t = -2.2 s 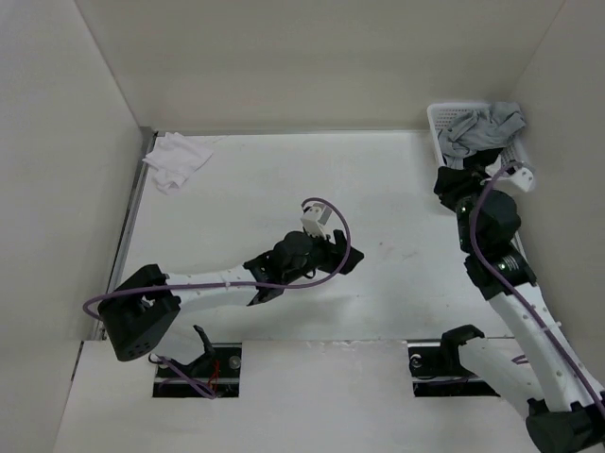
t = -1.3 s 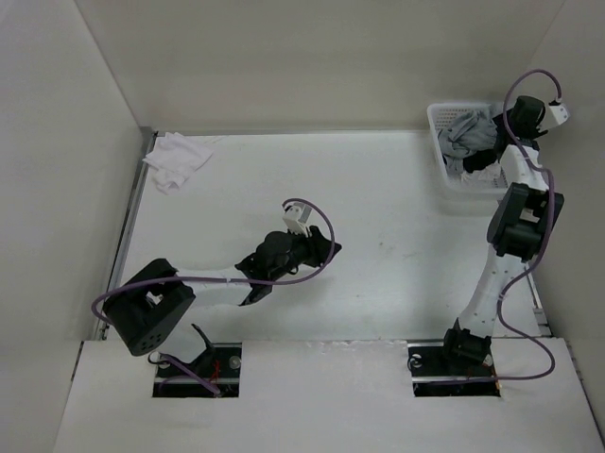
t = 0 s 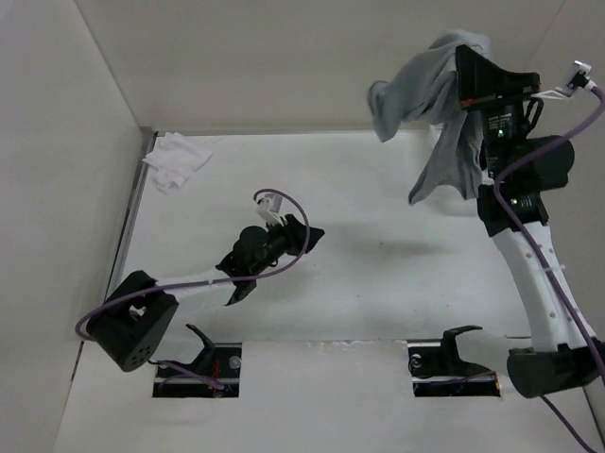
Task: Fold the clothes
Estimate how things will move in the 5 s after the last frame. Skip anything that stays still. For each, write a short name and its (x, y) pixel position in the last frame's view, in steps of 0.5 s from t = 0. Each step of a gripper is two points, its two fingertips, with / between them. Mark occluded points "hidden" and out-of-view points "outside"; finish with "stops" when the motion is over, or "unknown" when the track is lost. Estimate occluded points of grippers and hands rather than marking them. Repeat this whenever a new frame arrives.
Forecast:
gray tank top: (442, 111) (358, 219) (324, 219) (324, 219) (324, 219) (324, 219) (326, 220) (335, 230) (339, 245) (319, 228) (311, 217)
robot's left gripper: (314, 229)/(322, 230) (246, 211)/(255, 208) (258, 235)/(268, 231) (281, 238)/(297, 236) (294, 229)/(312, 233) (297, 227)/(309, 233) (294, 232)/(299, 235) (287, 216)/(291, 217) (253, 192)/(257, 192) (247, 227)/(250, 226) (239, 240)/(242, 239)
robot's right gripper: (464, 44)/(464, 44) (355, 122)/(355, 122) (342, 173)/(347, 176) (349, 257)/(365, 261) (361, 275)/(377, 279) (363, 273)/(378, 278) (365, 276)/(379, 281) (362, 274)/(362, 274) (432, 173)/(432, 173) (373, 103)/(373, 103) (345, 177)/(347, 177)

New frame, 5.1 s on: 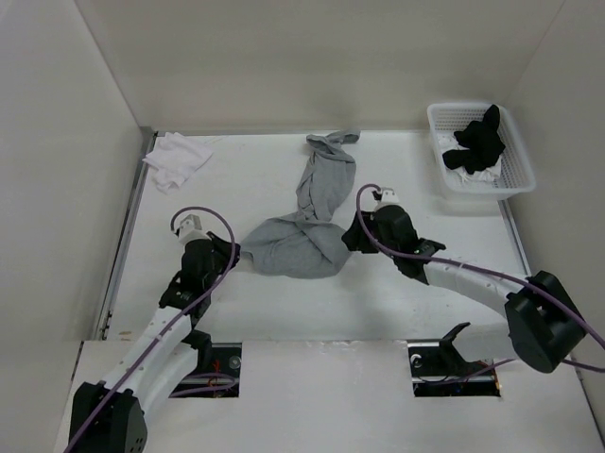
gray tank top: (310, 215) (308, 215) (308, 215) (308, 215) (310, 216) (311, 217) (313, 212) (311, 206) (307, 200) (302, 133) (300, 82)
robot's left gripper: (234, 246)/(237, 244) (230, 242)/(233, 240) (226, 252)/(235, 245) (219, 262)/(230, 252) (222, 258)/(231, 250) (230, 252)/(234, 250) (239, 227)/(241, 226) (149, 155)/(151, 154) (168, 89)/(171, 87) (177, 30)/(180, 27) (152, 38)/(155, 36)
robot's right gripper: (343, 235)/(357, 236) (355, 240)/(367, 242) (353, 237)/(363, 238) (358, 239)/(358, 239) (367, 246)/(367, 246) (367, 244)/(367, 244) (372, 231)/(372, 231) (469, 151)/(469, 151) (424, 67)/(424, 67) (406, 1)/(406, 1) (438, 36)/(438, 36)

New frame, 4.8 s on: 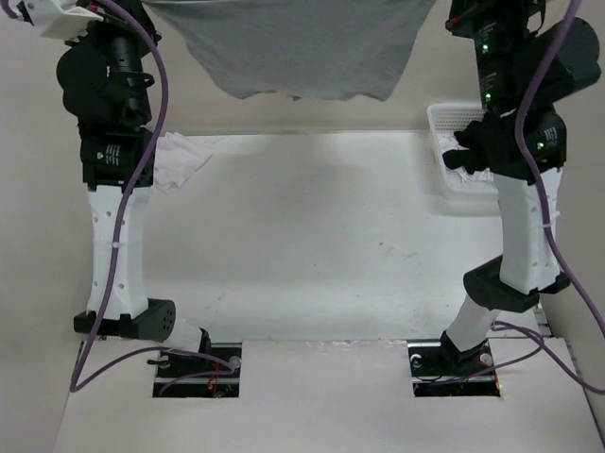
gray tank top: (298, 33) (304, 167) (294, 238) (304, 231) (300, 210) (299, 207) (299, 207) (299, 207) (299, 206) (296, 227) (289, 282)
robot's left gripper: outside (202, 162)/(205, 161) (194, 252)/(196, 250) (212, 192)/(214, 190) (216, 154)/(221, 151) (220, 212)/(229, 205) (219, 250)/(226, 241) (222, 248)/(225, 244) (221, 241)/(223, 239) (196, 200)/(197, 198) (186, 217)/(188, 215)
robot's right gripper: outside (396, 185)/(396, 185) (372, 301)/(372, 301) (399, 212)/(399, 212) (379, 148)/(379, 148) (369, 201)/(369, 201) (372, 244)/(383, 248) (371, 251)/(376, 254) (371, 252)/(371, 252) (402, 222)/(402, 222) (411, 224)/(411, 224)

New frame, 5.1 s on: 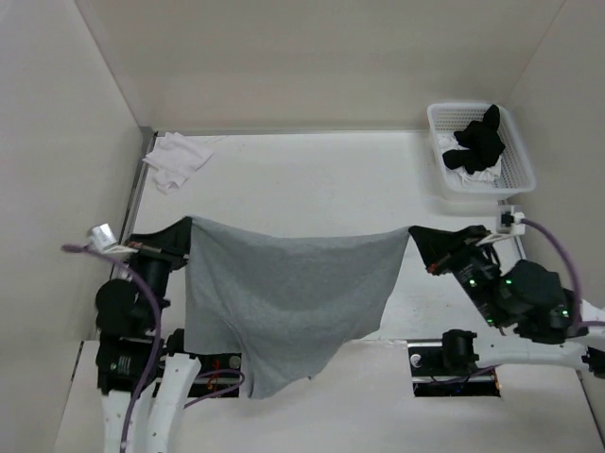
gray tank top: (287, 295) (307, 250) (302, 217) (299, 221) (297, 226) (306, 229) (324, 233) (317, 234) (312, 232) stops
robot's left gripper: (187, 217)/(188, 215) (225, 211)/(226, 209) (223, 173)/(224, 171) (215, 232)/(218, 229) (230, 228)/(237, 222) (265, 230)/(272, 226) (273, 232)/(280, 229) (251, 230)/(258, 226) (266, 239)/(273, 234) (292, 239)/(300, 236) (290, 237)/(298, 234)
robot's right gripper: (411, 224)/(411, 224) (384, 201)/(384, 201) (383, 169)/(383, 169) (377, 227)/(378, 228) (372, 227)/(384, 234) (367, 227)/(367, 227) (378, 209)/(378, 209) (288, 202)/(294, 202) (322, 216)/(322, 216) (348, 250)/(361, 253) (349, 243)/(349, 243)

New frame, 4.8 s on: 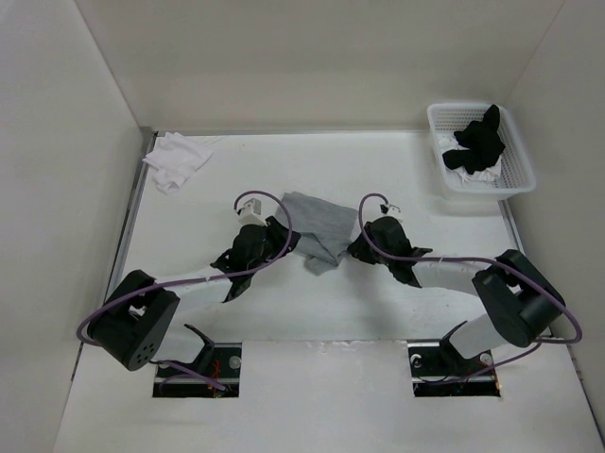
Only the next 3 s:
robot's left gripper: (291, 237)/(299, 234) (286, 237)/(294, 233) (265, 234)/(273, 229) (260, 239)/(270, 234) (220, 246)/(232, 236) (227, 254)/(240, 244) (229, 252)/(243, 243)
robot's right gripper: (349, 247)/(352, 248) (327, 230)/(327, 230) (284, 243)/(291, 242) (338, 244)/(341, 244) (386, 229)/(404, 236) (387, 224)/(405, 232) (388, 224)/(405, 232)

